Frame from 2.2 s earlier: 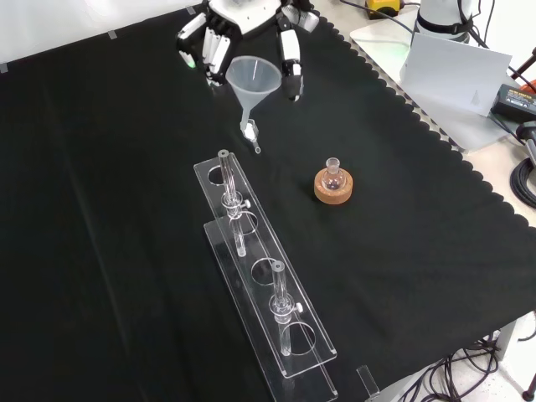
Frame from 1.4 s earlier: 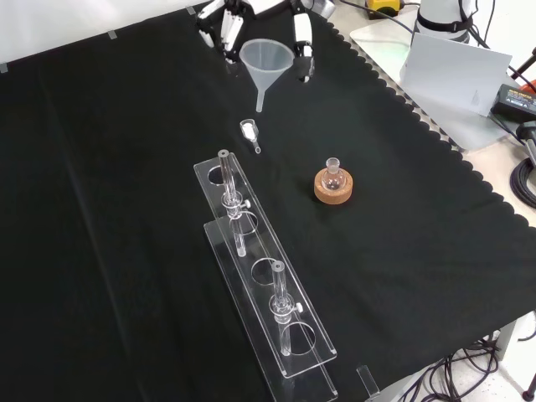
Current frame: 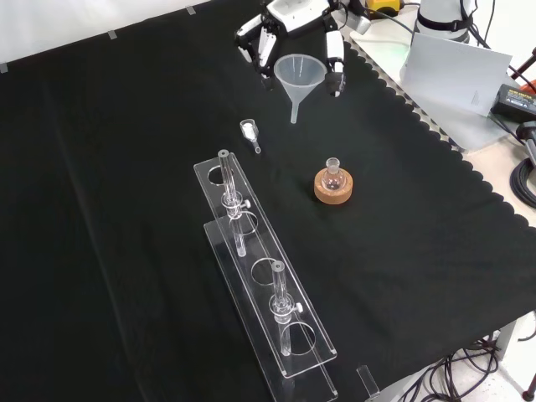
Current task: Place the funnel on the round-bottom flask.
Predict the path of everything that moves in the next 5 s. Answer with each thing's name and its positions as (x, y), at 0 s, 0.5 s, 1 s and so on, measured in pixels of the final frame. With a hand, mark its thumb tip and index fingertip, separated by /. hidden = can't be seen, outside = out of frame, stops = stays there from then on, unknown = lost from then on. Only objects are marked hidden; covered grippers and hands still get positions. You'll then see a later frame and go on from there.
translucent plastic funnel: (299, 80) (308, 82) (329, 90) (340, 102) (334, 112) (322, 118) (327, 119) (330, 122) (331, 126) stops
five-fingered robot hand: (335, 90)/(268, 85) (343, 95)/(276, 87) (365, 103)/(298, 95) (375, 116)/(309, 106) (368, 127)/(304, 117) (355, 134)/(292, 122) (360, 135)/(297, 124) (362, 138)/(300, 128) (364, 142)/(301, 132) stops

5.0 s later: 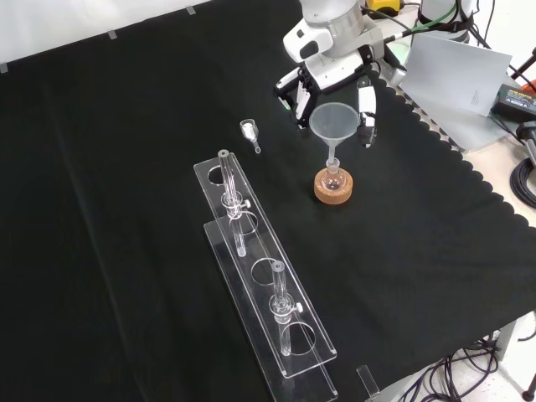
translucent plastic funnel: (334, 126) (339, 130) (337, 131) (335, 133) (332, 135) (331, 134) (334, 138) (338, 142) stops
five-fingered robot hand: (367, 142)/(304, 132) (372, 145)/(309, 137) (369, 146)/(307, 138) (367, 148)/(305, 139) (364, 149)/(303, 141) (362, 147)/(301, 139) (365, 152)/(305, 144) (368, 156)/(309, 148) (371, 159)/(312, 153) stops

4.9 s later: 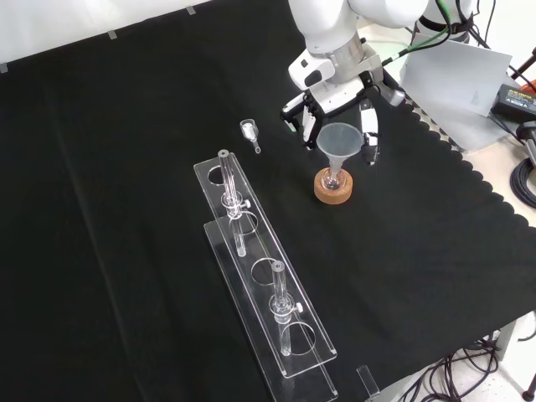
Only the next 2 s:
translucent plastic funnel: (338, 145) (336, 145) (334, 144) (330, 144) (325, 143)
five-fingered robot hand: (370, 159)/(311, 153) (367, 159)/(305, 155) (363, 160)/(299, 156) (359, 159)/(292, 157) (355, 156)/(286, 154)

